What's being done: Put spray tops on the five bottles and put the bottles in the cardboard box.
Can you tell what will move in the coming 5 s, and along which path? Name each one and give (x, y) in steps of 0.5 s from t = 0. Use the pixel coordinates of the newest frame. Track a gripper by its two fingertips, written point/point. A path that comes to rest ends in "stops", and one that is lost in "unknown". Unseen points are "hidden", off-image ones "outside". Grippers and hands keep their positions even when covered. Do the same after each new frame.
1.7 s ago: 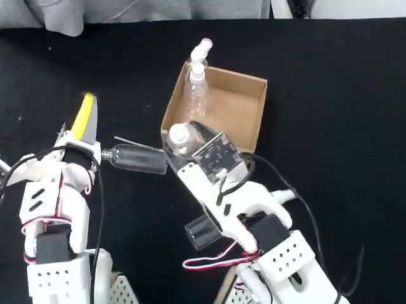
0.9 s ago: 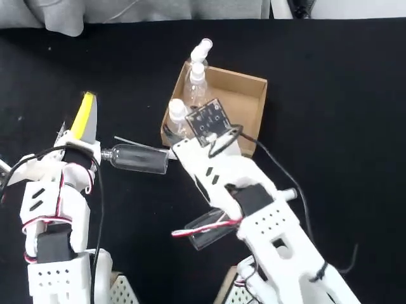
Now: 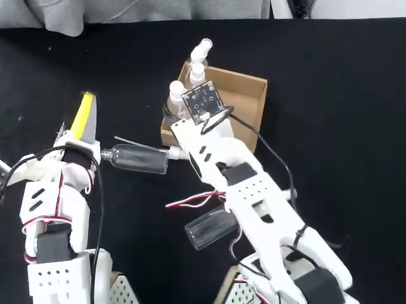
clear bottle with white spray top: (180, 108) (188, 101) (189, 100) (189, 106) (188, 111) (188, 112) (187, 112) (187, 111) (190, 113) (193, 113) (195, 113)
right gripper: (164, 106)/(192, 92) (169, 100)/(200, 90) (171, 99)/(202, 89) (172, 107)/(201, 97) (173, 113)/(200, 103) (173, 114)/(200, 103) (172, 114)/(200, 103) (172, 114)/(200, 103) (175, 114)/(205, 103) (178, 116)/(210, 105) (181, 121)/(214, 108)

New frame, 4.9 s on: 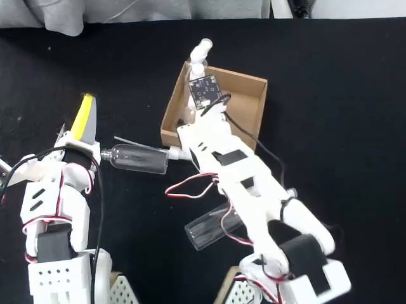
clear plastic bottle: (219, 224) (219, 224) (219, 224) (219, 224) (220, 225) (220, 226) (221, 228) (217, 227) (205, 221) (193, 216) (184, 211)
white spray top with tube: (265, 202) (265, 202) hidden hidden hidden hidden hidden (257, 192) (246, 186) (234, 180) (227, 176)
right gripper: (180, 120)/(213, 107) (185, 125)/(218, 112) (195, 142)/(229, 133) (205, 160)/(240, 155) (213, 177)/(247, 176) (211, 192)/(244, 197) (209, 208)/(242, 219) (204, 216)/(235, 230) (192, 213)/(222, 224) (181, 211)/(209, 219) (170, 208)/(199, 214)

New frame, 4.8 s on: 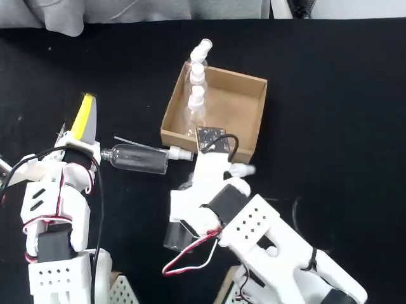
clear plastic bottle: (186, 213) (180, 208) (164, 216) (165, 210) (171, 212) (183, 219) (181, 220) (184, 201) hidden hidden hidden
white spray top with tube: (227, 176) hidden (174, 165) (171, 160) (169, 152) (170, 147) (145, 189) (150, 175) (150, 185) (150, 189) (150, 191)
left gripper: (89, 94)/(64, 123) (89, 94)/(64, 123) (89, 94)/(64, 123) (89, 94)/(64, 123) (89, 94)/(64, 123) (89, 94)/(64, 123) (88, 94)/(63, 123) (71, 95)/(48, 125) (71, 104)/(43, 138) (84, 124)/(55, 157) (111, 140)/(82, 175)
right gripper: (174, 210)/(202, 215) (165, 206)/(195, 212) (148, 212)/(180, 214) (147, 205)/(183, 205) (152, 209)/(190, 205) (166, 225)/(200, 200) (169, 227)/(193, 206) (174, 208)/(194, 189) (177, 217)/(194, 198) (178, 221)/(194, 203) (178, 223)/(194, 204)

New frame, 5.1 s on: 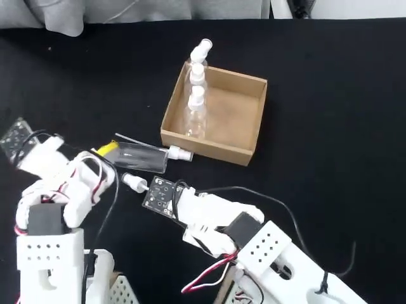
white spray top with tube: (150, 191) (150, 191) (150, 191) (150, 191) (58, 163) (39, 157) stops
left gripper: (117, 143)/(88, 179) (131, 156)/(103, 189) (142, 167)/(116, 194) (142, 168)/(119, 193) (134, 181)/(119, 196) (109, 191)/(92, 202) (77, 191)/(57, 201) (52, 189)/(32, 199) (32, 176)/(15, 187) (21, 166)/(8, 179) (15, 166)/(8, 178)

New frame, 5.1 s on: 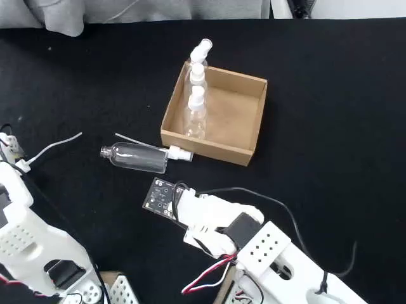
white spray top with tube: (37, 156) (36, 161) (35, 173) (34, 173) (33, 178) (25, 171) (18, 163) (23, 160) (32, 157) (36, 153) (35, 147)
left gripper: (14, 166)/(8, 178) (13, 167)/(7, 179) (11, 169)/(7, 181) (11, 172)/(7, 183) (10, 176)/(6, 187) (3, 171)/(1, 182) outside outside outside (1, 149)/(0, 161) outside
right gripper: (179, 224)/(195, 206) (179, 224)/(195, 206) (179, 224)/(195, 206) (179, 224)/(195, 206) (179, 224)/(195, 206) (180, 226)/(196, 207) (183, 232)/(200, 213) (184, 232)/(202, 214) (184, 231)/(202, 213) (184, 231)/(202, 213) (184, 233)/(202, 216)

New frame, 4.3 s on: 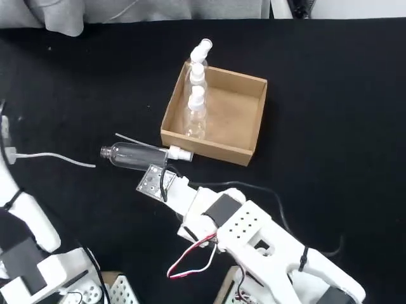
clear plastic bottle: (195, 222) (195, 226) (195, 229) (193, 226) (194, 210) (195, 201) (196, 199) (195, 199) (192, 198) (189, 199) (186, 196)
white spray top with tube: (37, 156) (36, 150) (35, 144) (40, 140) (49, 138) (58, 138) (69, 138) (80, 139) (97, 142) (100, 143) (106, 146)
left gripper: (1, 149)/(0, 161) outside outside outside (8, 127)/(6, 140) (23, 125)/(20, 138) (36, 125)/(33, 137) (48, 123)/(45, 136) (68, 122)/(64, 135) (72, 123)/(67, 136) (79, 125)/(73, 137)
right gripper: (185, 230)/(202, 212) (184, 232)/(202, 215) (184, 235)/(201, 218) (181, 231)/(200, 214) (181, 215)/(201, 197) (181, 205)/(203, 188) (181, 205)/(204, 187) (181, 205)/(205, 186) (178, 203)/(202, 184) (176, 204)/(198, 181) (173, 203)/(193, 177)

